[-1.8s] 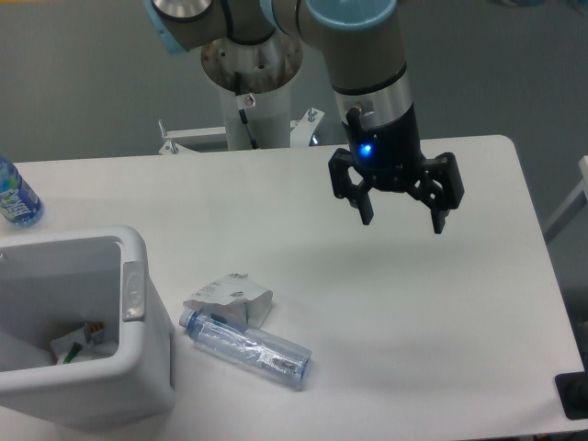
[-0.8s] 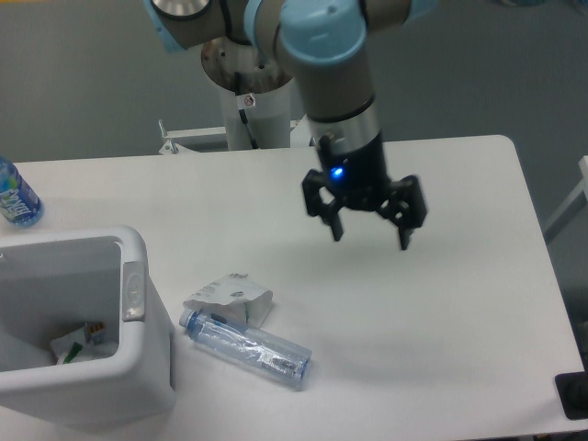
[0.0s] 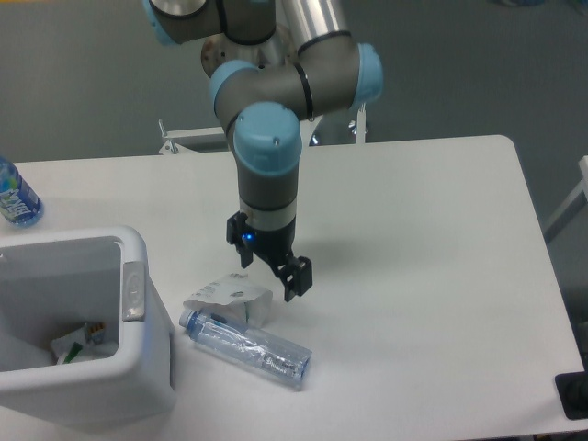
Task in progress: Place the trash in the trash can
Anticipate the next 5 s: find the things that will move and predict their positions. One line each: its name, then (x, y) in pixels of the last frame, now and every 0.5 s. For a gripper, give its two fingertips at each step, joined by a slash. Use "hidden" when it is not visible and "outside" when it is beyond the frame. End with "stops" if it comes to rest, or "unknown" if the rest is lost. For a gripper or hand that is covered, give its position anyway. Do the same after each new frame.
crumpled white wrapper: (233, 300) (233, 300) (231, 300) (229, 300) (243, 287) (256, 274) (211, 266) (100, 269) (76, 316) (87, 330) (87, 330)
gripper: (286, 297)/(248, 265) (275, 312)/(240, 279) (254, 310)/(239, 297) (244, 290)/(244, 290) (262, 265)/(262, 265) (263, 247)/(263, 247) (239, 227)/(239, 227) (95, 212)/(95, 211) (103, 255)/(37, 214) (202, 259)/(127, 233) (313, 272)/(245, 267)

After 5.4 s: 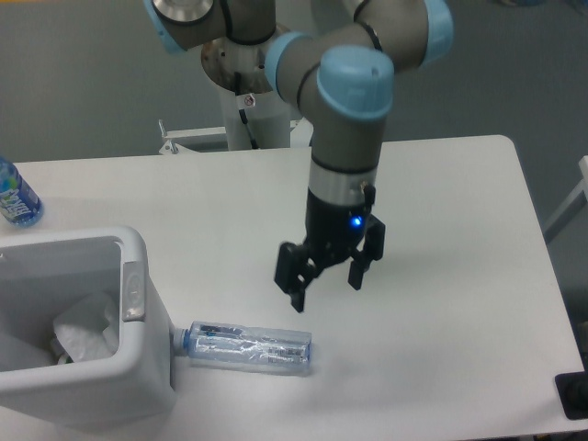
clear plastic bottle: (244, 348) (244, 348) (244, 348) (244, 348) (244, 348) (244, 348) (243, 346) (246, 337) (258, 333) (273, 336) (348, 333)
gripper: (352, 285)/(300, 306) (355, 315)/(315, 347) (342, 330)/(308, 366) (316, 334)/(286, 373) (312, 328)/(285, 368) (311, 332)/(285, 372) (306, 335)/(280, 373) (301, 340)/(281, 370) (301, 344)/(284, 370) (322, 350)/(304, 375) (398, 347)/(378, 374)

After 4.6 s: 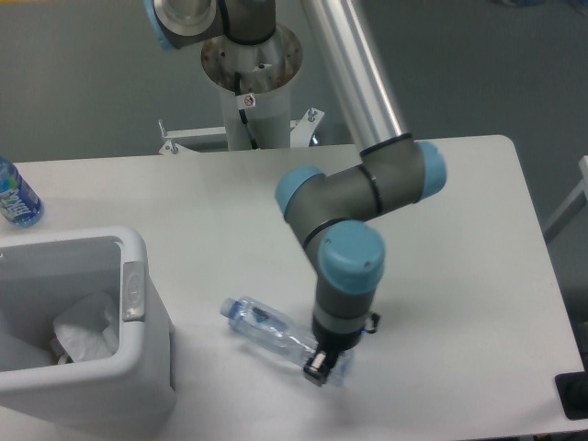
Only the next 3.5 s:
clear plastic bottle: (288, 340) (366, 331) (321, 314) (277, 297) (232, 280) (170, 295) (108, 310) (46, 325)
gripper: (339, 351)/(322, 378) (427, 341)/(406, 368) (460, 313)/(429, 333) (407, 261)/(364, 266) (287, 302)/(235, 303) (184, 334)/(126, 330) (145, 337)/(85, 331) (168, 333)/(74, 319)

